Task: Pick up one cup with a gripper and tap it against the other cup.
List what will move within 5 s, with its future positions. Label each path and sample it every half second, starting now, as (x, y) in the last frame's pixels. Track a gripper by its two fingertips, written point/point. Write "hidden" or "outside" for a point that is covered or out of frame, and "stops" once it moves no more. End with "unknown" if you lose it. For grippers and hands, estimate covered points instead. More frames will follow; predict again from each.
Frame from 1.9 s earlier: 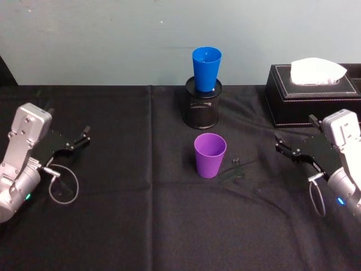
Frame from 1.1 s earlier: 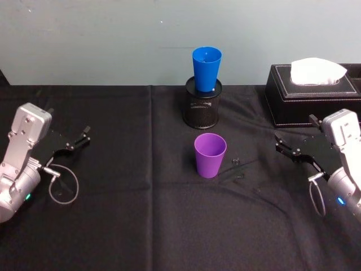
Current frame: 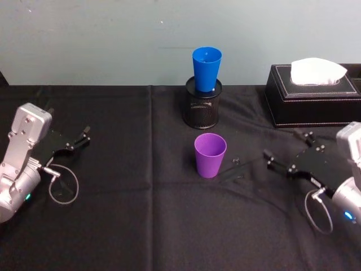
purple cup: (210, 155) (212, 155) (212, 155) (212, 155) (212, 155) (212, 154) (213, 154) (212, 152) (212, 129) (216, 110) (215, 111)
robot's right gripper: (267, 156)/(296, 136) (229, 190)/(251, 164) (209, 187)/(230, 162) (204, 179)/(225, 156) (198, 170)/(219, 148) (195, 166)/(217, 145) (197, 164)/(215, 147) (198, 163)/(214, 147) (198, 144)/(214, 126) (202, 118)/(219, 101) (201, 119)/(218, 102)

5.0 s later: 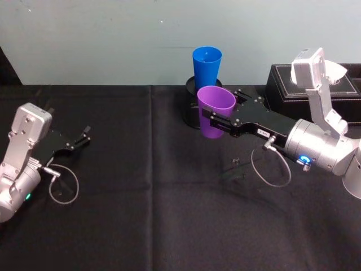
purple cup: (215, 111) (215, 111) (215, 111) (215, 111) (216, 111) (216, 111) (218, 111) (217, 111) (209, 102) (208, 95) (208, 87)
robot's right gripper: (201, 119)/(218, 102) (202, 119)/(219, 102) (202, 119)/(219, 102) (202, 119)/(219, 102) (202, 119)/(219, 102) (202, 119)/(219, 102) (202, 119)/(219, 102) (201, 119)/(219, 102) (193, 109)/(210, 94) (191, 102)/(209, 89) (192, 92)/(211, 80)

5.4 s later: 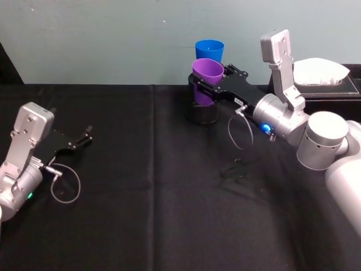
purple cup: (207, 81) (206, 80) (205, 80) (205, 80) (205, 80) (205, 80) (205, 80) (205, 80) (205, 80) (208, 81) (205, 92)
robot's right gripper: (191, 87)/(210, 75) (191, 85)/(211, 74) (191, 86)/(210, 75) (191, 86)/(210, 75) (191, 86)/(210, 75) (191, 86)/(210, 75) (191, 86)/(210, 75) (191, 86)/(210, 75) (191, 86)/(210, 75) (191, 86)/(210, 75) (188, 94)/(206, 82)

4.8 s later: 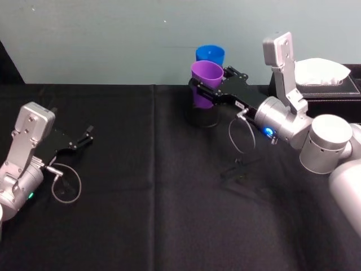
purple cup: (206, 84) (207, 105) (214, 126) (217, 144) (218, 154) (216, 158) (213, 161) (212, 163) (212, 164) (212, 165) (213, 167)
robot's right gripper: (190, 87)/(209, 76) (188, 111)/(206, 97) (196, 132)/(215, 116) (200, 152)/(218, 134) (203, 164)/(221, 146) (201, 168)/(218, 150) (200, 171)/(217, 154) (199, 173)/(216, 156) (199, 174)/(216, 157) (199, 174)/(216, 157) (197, 178)/(219, 155)

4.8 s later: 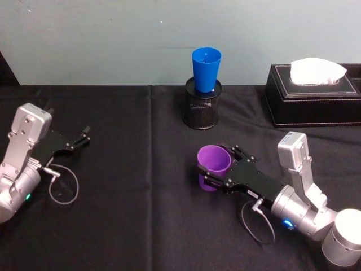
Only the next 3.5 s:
robot's right gripper: (198, 176)/(217, 156) (196, 178)/(220, 155) (198, 166)/(223, 141) (225, 136)/(256, 118) (250, 139)/(285, 128) (251, 142)/(285, 131) stops

